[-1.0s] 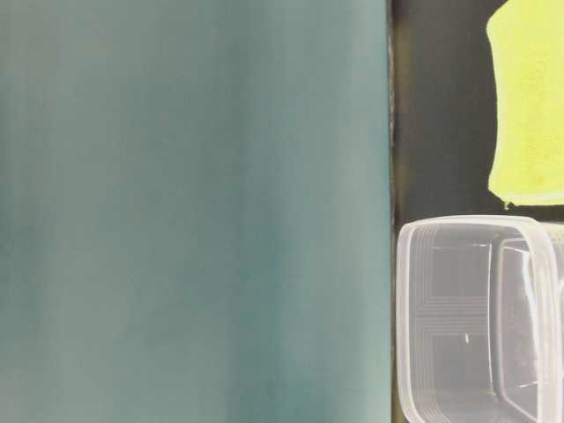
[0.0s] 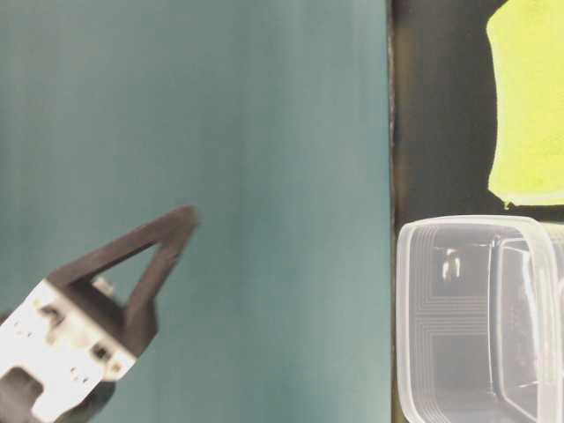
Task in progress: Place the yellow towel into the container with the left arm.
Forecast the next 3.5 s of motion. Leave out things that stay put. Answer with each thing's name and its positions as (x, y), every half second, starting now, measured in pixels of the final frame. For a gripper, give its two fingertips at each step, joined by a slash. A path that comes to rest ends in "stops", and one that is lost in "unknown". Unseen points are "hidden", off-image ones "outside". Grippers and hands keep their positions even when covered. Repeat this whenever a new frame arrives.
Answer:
yellow towel: (532, 102) (532, 102) (532, 102) (535, 102) (481, 134) (330, 215) (323, 298) (383, 326)
black and white robot gripper: (192, 208)/(196, 220) (271, 97)/(276, 112) (524, 76)/(527, 91) (558, 83)/(558, 94) (487, 130)/(487, 140) (310, 226)/(310, 235) (293, 321)/(294, 332) (351, 352)/(353, 364)

